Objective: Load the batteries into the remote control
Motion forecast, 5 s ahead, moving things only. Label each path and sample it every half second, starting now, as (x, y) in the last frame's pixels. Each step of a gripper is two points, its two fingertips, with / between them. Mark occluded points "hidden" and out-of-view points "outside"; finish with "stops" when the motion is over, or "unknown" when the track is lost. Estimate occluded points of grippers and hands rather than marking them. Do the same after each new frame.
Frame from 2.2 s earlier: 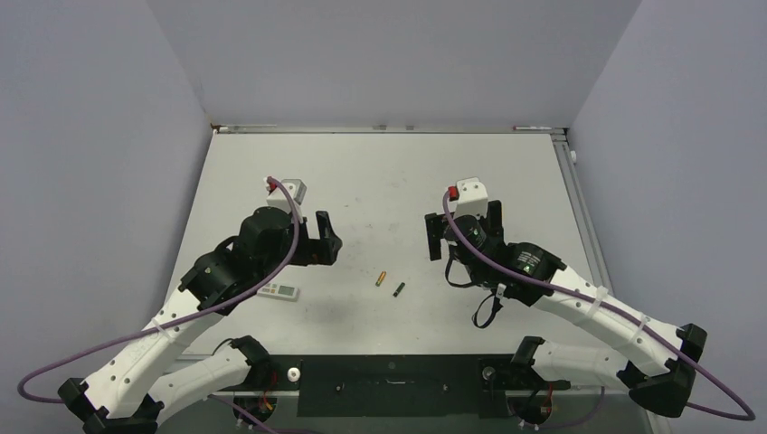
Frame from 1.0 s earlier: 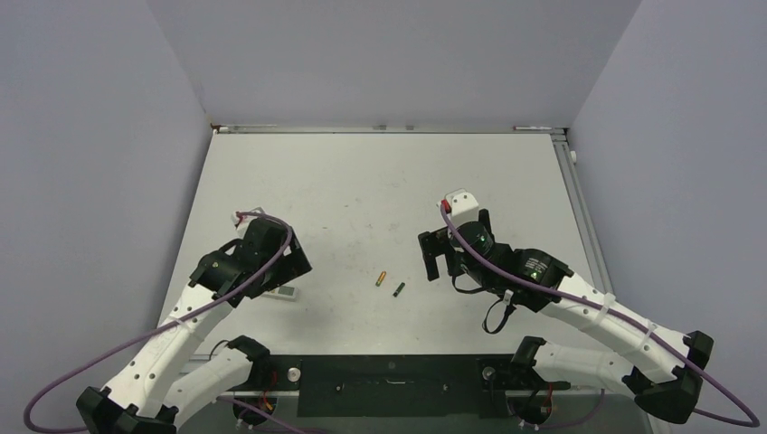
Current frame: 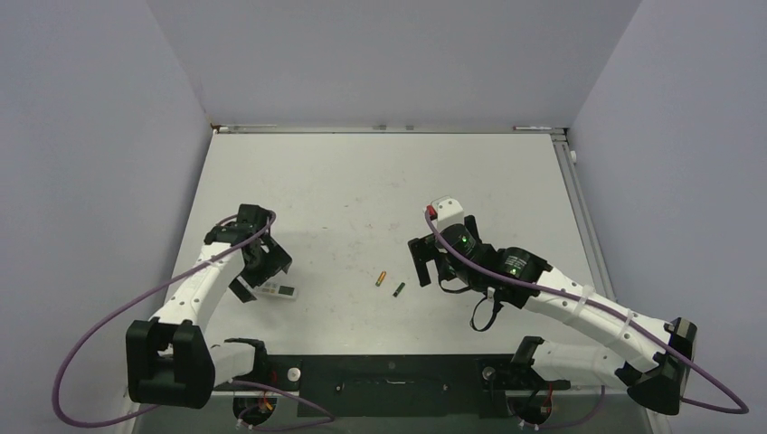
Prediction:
white remote control: (276, 291) (276, 291) (276, 291) (276, 292) (278, 292) (297, 276) (319, 260) (342, 262) (361, 271) (375, 280) (389, 289)
robot's left gripper: (254, 297)/(283, 272) (247, 300)/(273, 273) (252, 300)/(274, 274) (258, 296)/(271, 280) (265, 291)/(273, 282) (289, 274)/(299, 267) (312, 248)/(323, 246) (340, 249)/(350, 252) (362, 262)/(372, 268) (381, 278)/(388, 286) (391, 280)/(397, 289)
robot's right gripper: (417, 265)/(453, 249) (415, 266)/(451, 249) (414, 268)/(450, 250) (414, 268)/(449, 250) (415, 266)/(451, 249) (418, 264)/(454, 249) (416, 255)/(453, 243) (415, 249)/(448, 242) (406, 240)/(433, 241) (401, 242)/(423, 241) (398, 252)/(415, 252)

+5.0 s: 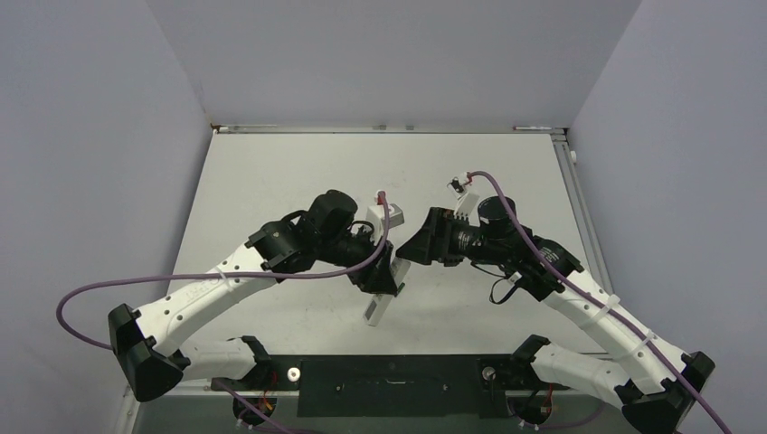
white remote control: (388, 289) (391, 289) (393, 290) (395, 290) (405, 282) (419, 264) (413, 247) (407, 230) (402, 226) (397, 227) (396, 228)
robot's left gripper: (390, 280)/(397, 289) (394, 278)/(401, 287) (396, 281)/(403, 290) (395, 280)/(403, 289) (385, 264)/(406, 285) (371, 249)/(392, 260) (373, 251)/(384, 245) (380, 248)/(379, 235) (379, 242)/(373, 229) (379, 238)/(376, 232) (377, 238)/(376, 235)
robot's right gripper: (398, 251)/(415, 251) (397, 257)/(409, 259) (398, 262)/(407, 263) (401, 265)/(407, 266) (410, 262)/(415, 263) (431, 242)/(437, 244) (437, 223)/(442, 225) (430, 210)/(433, 212) (425, 207)/(427, 209) (421, 208)/(423, 211) (421, 211)/(424, 215)

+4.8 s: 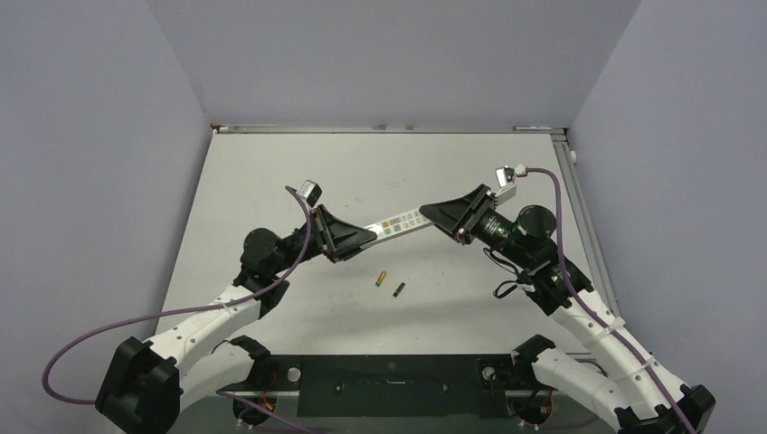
white remote control: (397, 227) (394, 230) (391, 238) (391, 250) (390, 256) (390, 259) (390, 259) (390, 260) (391, 259) (404, 249) (409, 238)
robot's left gripper: (378, 236)/(376, 234) (376, 241)/(374, 238) (373, 247)/(372, 244) (373, 258)/(373, 253) (373, 263)/(373, 258) (373, 265)/(373, 260) (373, 266)/(374, 261) (372, 266)/(372, 262) (373, 266)/(373, 261) (373, 270)/(373, 252) (372, 266)/(373, 248)
robot's right gripper: (421, 208)/(423, 212) (418, 216)/(435, 221) (429, 234)/(451, 212) (426, 255)/(441, 215) (410, 286)/(414, 246) (403, 290)/(402, 262) (405, 269)/(405, 250) (404, 258)/(404, 251) (404, 258)/(405, 250) (419, 252)/(420, 244) (424, 244)/(428, 235)

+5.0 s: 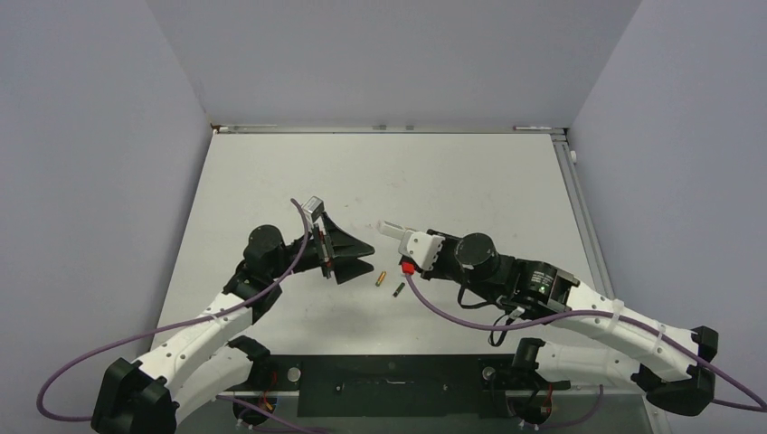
white remote control: (410, 237) (410, 246) (407, 257) (401, 275) (392, 283) (388, 287) (386, 291) (384, 292) (382, 280) (381, 266) (380, 264)
white battery cover: hidden hidden hidden (418, 297) (411, 299) (407, 302) (405, 305) (404, 305) (404, 288) (403, 268) (403, 265)
robot's left gripper: (373, 265)/(374, 248) (371, 254)/(378, 250) (366, 258)/(377, 260) (368, 266)/(374, 272) (369, 274)/(370, 280) (369, 277)/(370, 281) (369, 282)/(369, 284) (369, 283)/(370, 284) (366, 274)/(368, 273) (363, 265)/(365, 263) (364, 262)/(365, 260)
robot's right gripper: (424, 246)/(428, 236) (421, 251)/(426, 243) (418, 268)/(421, 262) (412, 289)/(413, 284) (404, 296)/(404, 292) (396, 302)/(396, 299) (396, 303)/(395, 301) (403, 282)/(407, 275) (421, 266)/(428, 261) (422, 264)/(431, 263) (419, 255)/(427, 257)

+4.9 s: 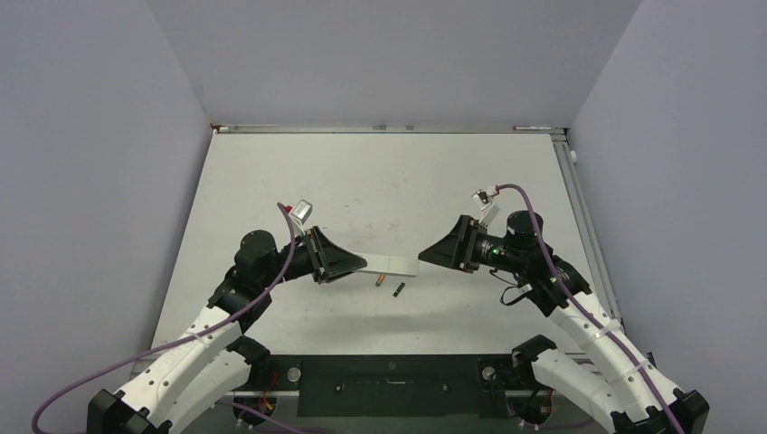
robot's right gripper: (420, 255)/(428, 257) (407, 261)/(415, 262) (405, 259)/(413, 261) (407, 257)/(411, 258) (409, 259)/(413, 260) (411, 263)/(415, 264) (413, 264)/(418, 265) (421, 267)/(423, 267) (419, 264)/(426, 265) (416, 257)/(423, 258) (413, 257)/(417, 258)

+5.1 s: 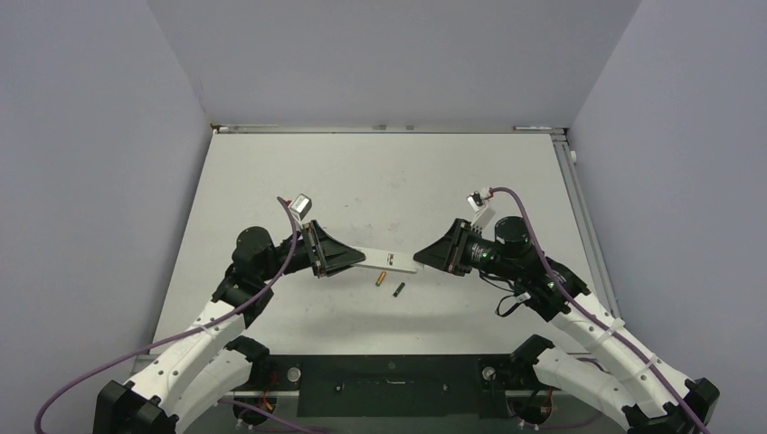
white remote control: (379, 259) (378, 260) (374, 262) (369, 267) (368, 276) (367, 283) (367, 287) (368, 288) (368, 289) (370, 295) (373, 307)
white battery cover: (409, 261) (412, 263) (432, 255) (455, 245) (462, 248) (460, 260) (448, 285) (438, 310) (438, 317) stops
robot's left gripper: (364, 257)/(365, 255) (364, 258)/(364, 255) (358, 259)/(359, 257) (354, 265)/(356, 263) (353, 275)/(355, 272) (353, 281)/(355, 278) (354, 284)/(356, 280) (354, 285)/(357, 281) (354, 285)/(357, 282) (354, 290)/(357, 287) (361, 305)/(364, 302)
robot's right gripper: (414, 257)/(417, 257) (418, 257)/(420, 258) (427, 250)/(429, 251) (439, 233)/(441, 233) (450, 240)/(452, 241) (451, 248)/(453, 250) (434, 280)/(436, 281) (430, 305)/(432, 305) (439, 307)/(442, 308) (452, 288)/(464, 292) (449, 276)/(462, 280)

